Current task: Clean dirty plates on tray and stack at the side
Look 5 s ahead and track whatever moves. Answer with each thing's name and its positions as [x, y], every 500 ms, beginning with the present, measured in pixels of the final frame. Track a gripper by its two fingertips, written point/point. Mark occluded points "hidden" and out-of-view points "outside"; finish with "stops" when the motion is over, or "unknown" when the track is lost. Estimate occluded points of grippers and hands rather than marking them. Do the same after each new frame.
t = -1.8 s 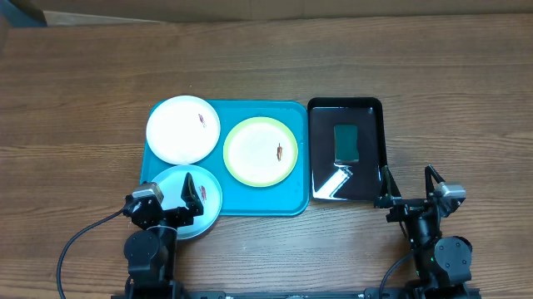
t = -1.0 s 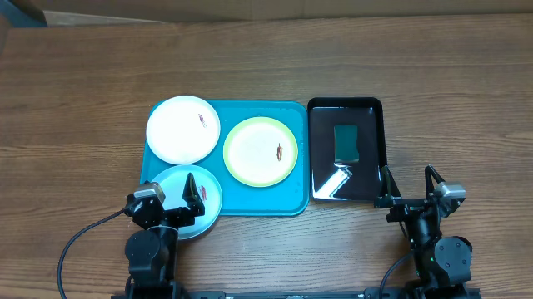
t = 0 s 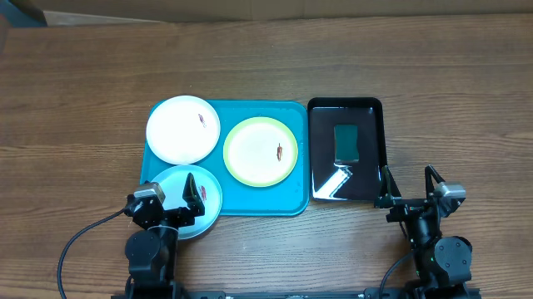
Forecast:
robot's left gripper: [150, 182]/[190, 175] [150, 182]/[190, 175] [150, 182]/[190, 175] [150, 182]/[190, 175] [140, 176]/[186, 172] [159, 140]/[203, 136] [197, 147]/[198, 147] [205, 150]/[205, 150] [205, 145]/[226, 142] [202, 144]/[239, 138] [207, 146]/[237, 141]
robot's right gripper: [385, 168]/[427, 168] [385, 168]/[427, 168] [386, 168]/[427, 168] [385, 168]/[427, 168] [385, 168]/[427, 168] [385, 168]/[427, 168] [385, 168]/[427, 168] [375, 173]/[415, 167] [381, 173]/[423, 167] [357, 115]/[395, 115] [342, 126]/[375, 128]

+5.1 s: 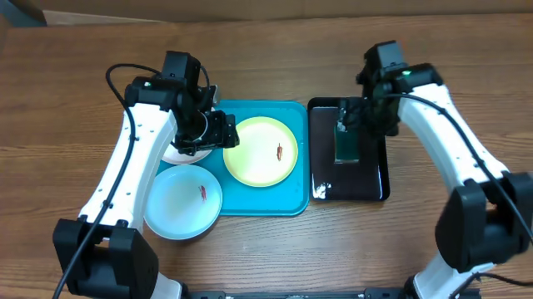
robot's left gripper: [207, 146]/[238, 142] [206, 146]/[237, 142] [206, 146]/[237, 141] [204, 144]/[234, 139] [212, 153]/[233, 148] [215, 153]/[233, 148] [219, 155]/[234, 152] [221, 162]/[230, 160] [222, 162]/[235, 159] [225, 159]/[233, 157] [225, 159]/[233, 157]
robot's right gripper: [338, 129]/[369, 130] [336, 142]/[362, 142] [335, 147]/[359, 148] [347, 147]/[347, 147] [350, 138]/[350, 138] [351, 140]/[351, 140] [350, 145]/[350, 145] [350, 145]/[350, 145] [347, 152]/[354, 152] [341, 152]/[359, 152] [339, 154]/[359, 154]

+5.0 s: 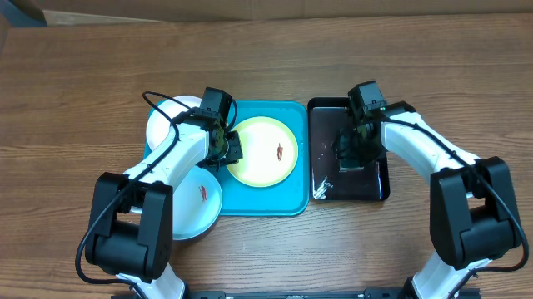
green sponge: [351, 153] [351, 154] [352, 146] [353, 139] [354, 136] [354, 138] [355, 139] [352, 138] [350, 136] [347, 135] [316, 132]
robot's right gripper: [339, 154]/[359, 154] [352, 154]/[352, 154] [353, 142]/[354, 142] [355, 144]/[355, 144] [354, 137]/[354, 137] [354, 138]/[355, 138] [355, 139]/[355, 139] [355, 139]/[355, 139] [353, 134]/[353, 134] [348, 135]/[348, 135] [314, 131]/[314, 131]

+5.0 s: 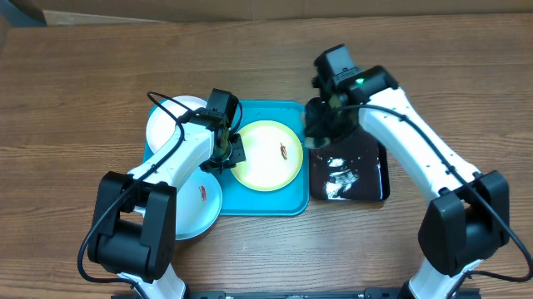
green sponge: [316, 132] hidden hidden hidden hidden [285, 153] [270, 156] [292, 135] [324, 144] [356, 154] [356, 154]
robot's right gripper: [314, 131]/[314, 131] [284, 140]/[284, 140] [288, 143]/[288, 143] [291, 154]/[291, 154] [289, 154]/[289, 154] [286, 153]/[286, 153] [266, 161]/[266, 161] [298, 135]/[298, 135] [351, 141]/[351, 141] [343, 145]/[369, 147] [398, 110]/[436, 126]

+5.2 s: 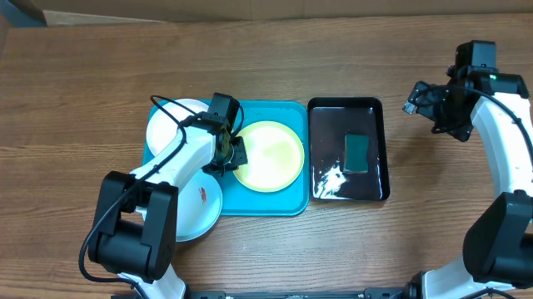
yellow plate: [268, 157] [262, 139] [270, 106] [292, 101] [319, 102] [332, 100] [334, 99] [300, 97] [218, 104] [123, 125] [96, 134]
robot's left gripper: [233, 165]/[233, 165] [226, 140]/[226, 140] [227, 106]/[227, 106] [260, 103]/[260, 103] [286, 104]/[286, 104] [303, 99]/[303, 99] [306, 99]/[306, 99] [274, 105]/[275, 105] [137, 100]/[138, 100] [62, 164]/[63, 164] [80, 161]/[80, 160]

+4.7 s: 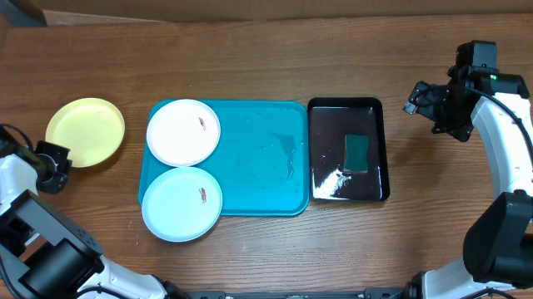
yellow plate: [85, 133] [103, 135] stops
white plate: [183, 133] [183, 133] [183, 133] [183, 133] [183, 133] [183, 133] [183, 133] [203, 133] [225, 133] [234, 133] [239, 133]
robot's left gripper: [70, 164]/[71, 164] [80, 163]/[84, 155] [92, 133]/[106, 113] [145, 126]/[164, 116] [144, 138]/[162, 130] [149, 147]/[164, 140] [151, 152]/[164, 145] [162, 152]/[169, 148] [191, 153]/[198, 150] [207, 150]/[221, 147] [196, 134]/[212, 131]

